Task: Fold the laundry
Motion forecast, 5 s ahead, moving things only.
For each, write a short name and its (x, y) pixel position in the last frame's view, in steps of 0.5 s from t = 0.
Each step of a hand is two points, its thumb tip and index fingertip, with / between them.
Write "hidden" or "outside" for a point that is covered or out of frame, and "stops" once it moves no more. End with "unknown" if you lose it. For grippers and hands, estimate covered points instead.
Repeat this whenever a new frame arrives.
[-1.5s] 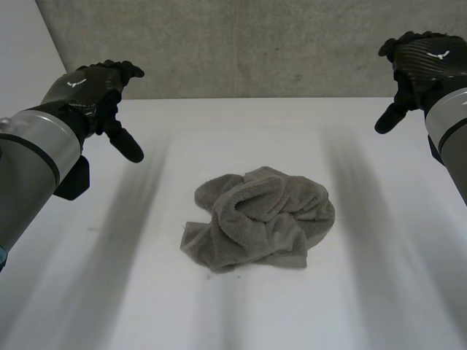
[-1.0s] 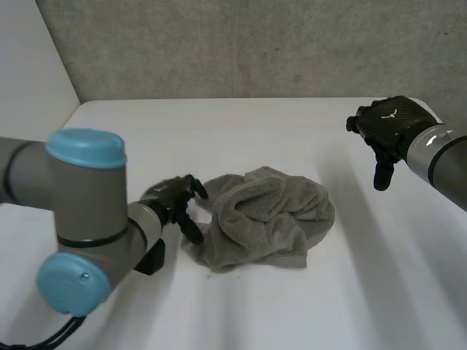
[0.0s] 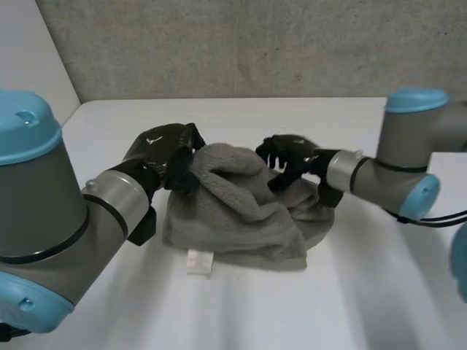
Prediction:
gray towel: (247, 210) (237, 206) (227, 202) (214, 201) (212, 191) (228, 163) (244, 135) (291, 217) (295, 220) (285, 167) (250, 64)
left robot hand: (194, 184)/(202, 155) (202, 179)/(213, 153) (211, 175)/(223, 150) (190, 148)/(201, 127) (171, 123)/(178, 104) (180, 121)/(188, 102) (189, 120)/(198, 100) (191, 214)/(201, 197) (191, 219)/(201, 201) (188, 206)/(197, 187) outside
right robot hand: (273, 187)/(260, 155) (274, 183)/(252, 146) (276, 179)/(244, 137) (307, 120)/(285, 92) (338, 74)/(329, 59) (340, 102)/(330, 84) (341, 130)/(331, 108) (327, 205)/(303, 160) (296, 228)/(269, 200) (299, 203)/(282, 184) outside

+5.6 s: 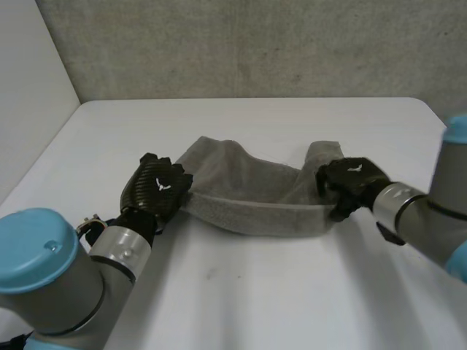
gray towel: (258, 192) (256, 192) (254, 190) (247, 183) (243, 186) (230, 88) (239, 179) (237, 179) (237, 178) (250, 222) (252, 197)
left robot hand: (182, 201)/(190, 186) (174, 201)/(182, 186) (170, 192)/(177, 178) (163, 139)/(171, 122) (158, 129)/(167, 114) (136, 89)/(143, 71) (143, 202)/(155, 180) (106, 211)/(124, 177) (105, 204)/(115, 187) (101, 238)/(117, 219) (131, 163)/(138, 147)
right robot hand: (334, 217)/(322, 192) (347, 214)/(333, 190) (343, 198)/(333, 184) (360, 121)/(348, 107) (351, 115)/(337, 96) (371, 88)/(360, 64) (365, 207)/(352, 184) (366, 210)/(356, 193) (367, 206)/(358, 190) (394, 246)/(379, 233) (364, 173)/(354, 161)

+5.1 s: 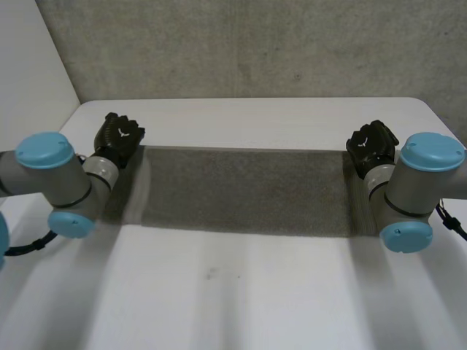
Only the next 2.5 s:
gray towel: (252, 192) (252, 201) (252, 201) (259, 200) (308, 209) (271, 209)
left robot hand: (137, 148)/(142, 133) (134, 159)/(149, 117) (114, 178)/(131, 109) (110, 190)/(123, 121) (112, 191)/(124, 121) (118, 197)/(133, 127)
right robot hand: (358, 159)/(350, 147) (373, 171)/(360, 137) (392, 211)/(377, 168) (406, 224)/(400, 207) (441, 164)/(433, 144) (246, 219)/(231, 202)

